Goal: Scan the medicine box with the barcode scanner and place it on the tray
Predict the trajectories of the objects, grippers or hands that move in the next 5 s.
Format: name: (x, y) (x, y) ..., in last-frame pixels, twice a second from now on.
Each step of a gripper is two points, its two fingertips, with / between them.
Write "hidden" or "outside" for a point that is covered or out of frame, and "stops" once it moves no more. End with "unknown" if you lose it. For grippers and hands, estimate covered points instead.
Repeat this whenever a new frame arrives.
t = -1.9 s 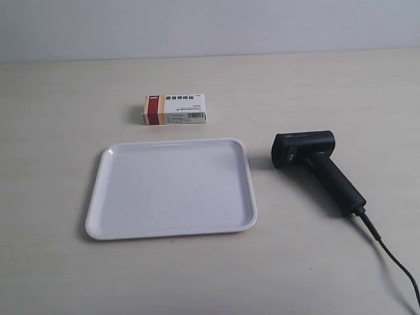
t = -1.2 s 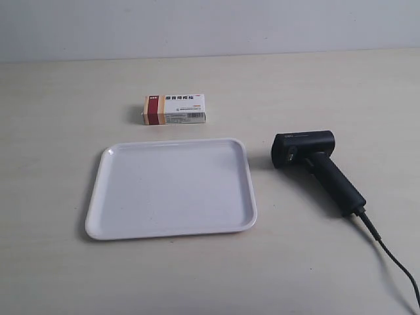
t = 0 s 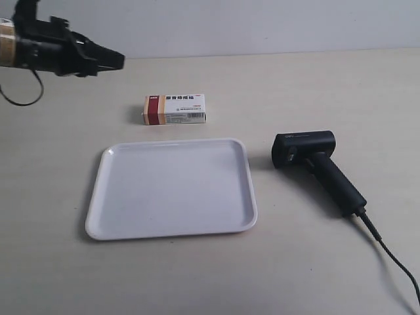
white and red medicine box: (175, 110) (179, 109) (184, 108) (196, 71) (174, 117) (167, 139) (165, 150) (165, 152) (166, 165) (164, 169) (163, 173)
black barcode scanner: (318, 169) (318, 169) (318, 169) (318, 169) (318, 169) (323, 160) (329, 149) (320, 156) (311, 163) stops
robot's left gripper: (126, 61)/(128, 62) (170, 83)/(193, 114) (179, 96)/(199, 122) (203, 64)/(212, 83) (181, 106)/(183, 139) (176, 121)/(178, 155) (171, 137)/(174, 169) (172, 137)/(174, 169) (167, 154)/(175, 179) (164, 161)/(175, 192) (159, 132)/(175, 175)
robot's right gripper: outside outside outside outside (333, 150)/(370, 149) (298, 160)/(344, 152) (309, 151)/(341, 137) (302, 157)/(332, 140) (293, 163)/(322, 151) (290, 169)/(320, 159) (290, 138)/(338, 126)

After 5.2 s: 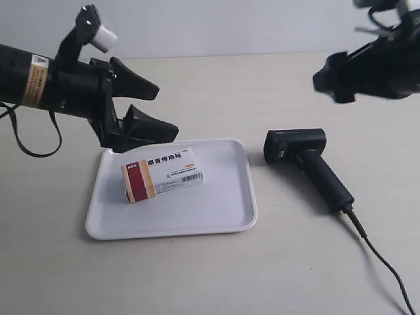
robot's left gripper: (160, 96)/(180, 136) (128, 114)/(129, 116) (24, 159)/(26, 160) outside outside outside outside stops
robot's right gripper: (314, 84)/(363, 76) outside outside outside outside outside outside outside outside outside outside

